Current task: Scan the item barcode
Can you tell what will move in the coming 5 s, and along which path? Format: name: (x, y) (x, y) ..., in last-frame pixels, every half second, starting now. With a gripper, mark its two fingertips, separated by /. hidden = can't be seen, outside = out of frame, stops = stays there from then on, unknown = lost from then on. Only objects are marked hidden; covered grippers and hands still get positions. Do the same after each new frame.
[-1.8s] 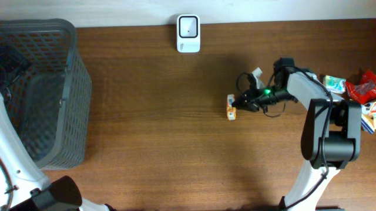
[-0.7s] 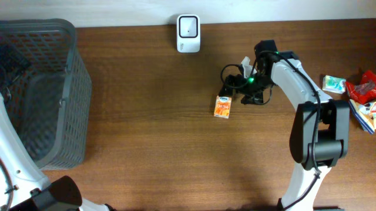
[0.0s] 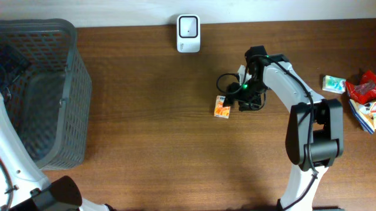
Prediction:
small orange packet: (222, 107) (222, 107) (220, 100) (201, 61) (189, 16) (200, 11) hidden (340, 99) (333, 110) hidden hidden
right gripper: (240, 110)/(224, 104) (231, 109)/(219, 105) (225, 102)/(219, 100) (204, 65)/(204, 61) (187, 19)/(192, 17) (198, 13)/(202, 11) (286, 39)/(284, 35) (342, 96)/(338, 93) (350, 91)/(332, 72) (309, 115)/(298, 101) (286, 129)/(279, 114)

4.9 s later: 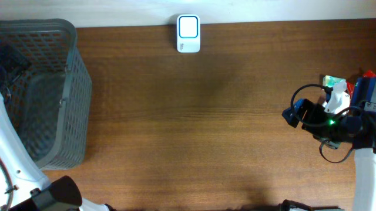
right gripper: (291, 125)/(284, 113) (267, 141)/(258, 118) (255, 141)/(265, 122) (251, 133)/(284, 123) (253, 129)/(287, 119) (255, 128)/(290, 120) (254, 130)/(288, 123) (260, 128)/(294, 124) stops

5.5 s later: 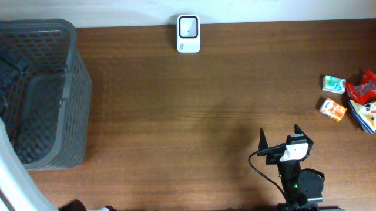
left gripper: outside outside outside (109, 119)/(146, 130) (101, 126)/(137, 131) (93, 132)/(128, 132) (87, 132)/(123, 131) stops

